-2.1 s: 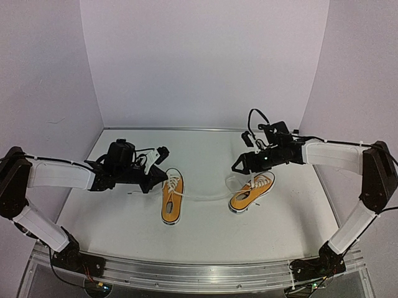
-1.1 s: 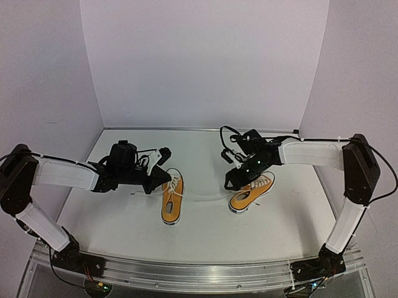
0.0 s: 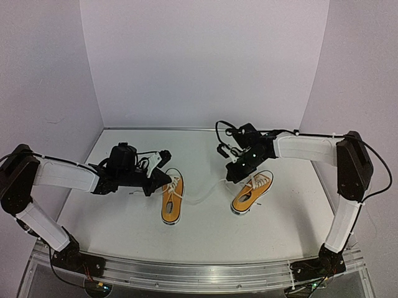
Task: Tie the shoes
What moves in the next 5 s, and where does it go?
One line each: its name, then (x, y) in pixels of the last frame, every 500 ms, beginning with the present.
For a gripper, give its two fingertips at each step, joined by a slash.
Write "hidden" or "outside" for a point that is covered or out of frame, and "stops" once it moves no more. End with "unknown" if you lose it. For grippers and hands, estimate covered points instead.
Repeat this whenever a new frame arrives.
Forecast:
white shoelace: (178, 189) (175, 187) (173, 186) (171, 186) (171, 187) (170, 187) (169, 187) (163, 188) stops
left gripper: (172, 181)/(172, 182) (172, 183)/(172, 184) (172, 185)/(172, 187) (172, 186)/(172, 188) (172, 187)/(172, 188) (172, 188)/(172, 189) (171, 185)/(171, 187) (156, 166)/(157, 169) (151, 173)/(151, 176) (147, 181)/(145, 183) (147, 181)/(145, 182)
right gripper: (226, 179)/(228, 180) (208, 172)/(209, 174) (190, 165)/(190, 167) (175, 172)/(176, 174) (170, 180)/(170, 182) (169, 183)/(169, 185) stops

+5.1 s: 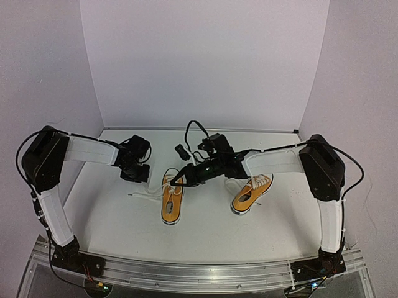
white shoelace: (163, 188) (159, 185) (159, 188) (167, 191) (173, 196) stops
left gripper: (147, 180)/(146, 181) (123, 164)/(123, 166) (124, 179)/(124, 181) (171, 198)/(170, 200) (211, 210)/(211, 212) (215, 207)/(217, 214) (202, 197)/(209, 210) (152, 168)/(152, 172) (145, 178)/(146, 181) (162, 178)/(163, 180) (162, 186)/(162, 189)
right gripper: (170, 183)/(170, 185) (170, 182)/(170, 184) (171, 178)/(172, 180) (173, 173)/(174, 175) (177, 170)/(177, 172) (177, 170)/(178, 172) (175, 171)/(175, 173) (156, 179)/(157, 181) (150, 183)/(151, 185) (174, 165)/(176, 168) (172, 174)/(173, 176)

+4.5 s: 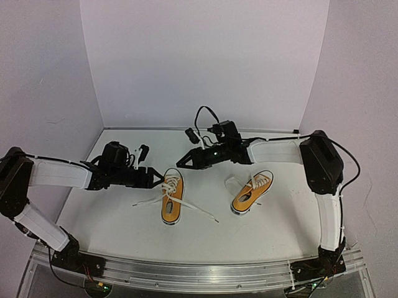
left gripper: (164, 178)/(164, 180) (162, 187)/(162, 189) (161, 192)/(160, 194) (159, 193)/(158, 195) (156, 194)/(155, 196) (153, 192)/(152, 194) (161, 193)/(162, 198) (167, 195)/(169, 202) (169, 199)/(168, 205) (169, 203)/(169, 205) (171, 193)/(171, 195)
right gripper: (176, 164)/(177, 166) (172, 175)/(173, 177) (169, 184)/(170, 186) (169, 187)/(170, 189) (172, 186)/(173, 188) (174, 187)/(175, 189) (174, 185)/(174, 187) stops

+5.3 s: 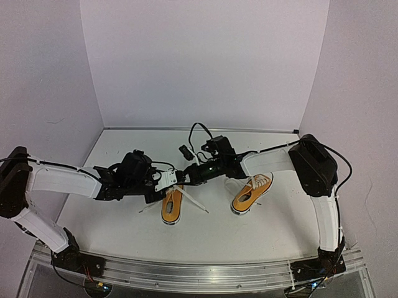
left gripper: (173, 187)/(173, 189) (173, 186)/(173, 188) (174, 184)/(174, 186) (174, 185)/(174, 187) (175, 186)/(175, 187) (175, 185)/(175, 187) (175, 186)/(175, 188) (174, 187)/(174, 189) (171, 182)/(173, 187) (168, 180)/(170, 185) (167, 184)/(167, 187)
right gripper: (173, 183)/(174, 184) (173, 182)/(173, 184) (172, 181)/(173, 183) (172, 183)/(172, 185) (175, 186)/(176, 188) (182, 178)/(183, 181) (176, 183)/(177, 185) (175, 184)/(176, 186) (174, 184)/(175, 186) (174, 185)/(175, 187) (174, 187)/(175, 189)

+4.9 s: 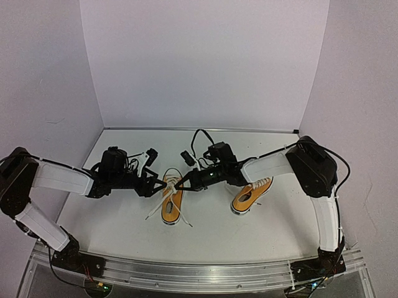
left gripper: (166, 183)/(167, 186) (168, 188)/(167, 190) (165, 186)/(165, 188) (162, 187)/(162, 189) (164, 192)/(164, 195) (165, 198)/(165, 200) (168, 201)/(167, 203) (169, 201)/(169, 204) stops
right gripper: (174, 187)/(175, 189) (175, 187)/(176, 189) (176, 187)/(177, 189) (180, 188)/(180, 189) (182, 188)/(183, 190) (185, 189)/(185, 191) (187, 192)/(187, 194) (189, 202)/(190, 205) (186, 174)/(187, 176) (180, 189)/(181, 192) (183, 195)/(185, 199)

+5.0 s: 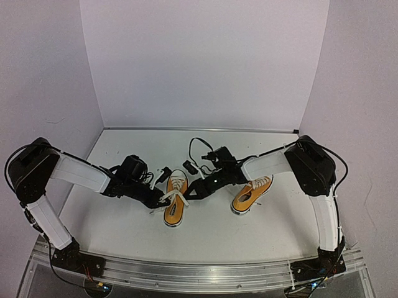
left gripper: (171, 201)/(170, 204) (171, 201)/(170, 204) (170, 201)/(170, 203) (165, 194)/(166, 198) (163, 191)/(162, 194) (162, 192)/(162, 195) (162, 194)/(161, 196) (162, 185)/(163, 188) (176, 175)/(176, 178) (183, 178)/(183, 180) (179, 176)/(178, 178)
right gripper: (183, 196)/(185, 199) (181, 195)/(183, 199) (185, 196)/(187, 201) (188, 195)/(190, 201) (190, 193)/(193, 198) (192, 193)/(195, 197) (193, 194)/(195, 198) (190, 197)/(191, 200) stops

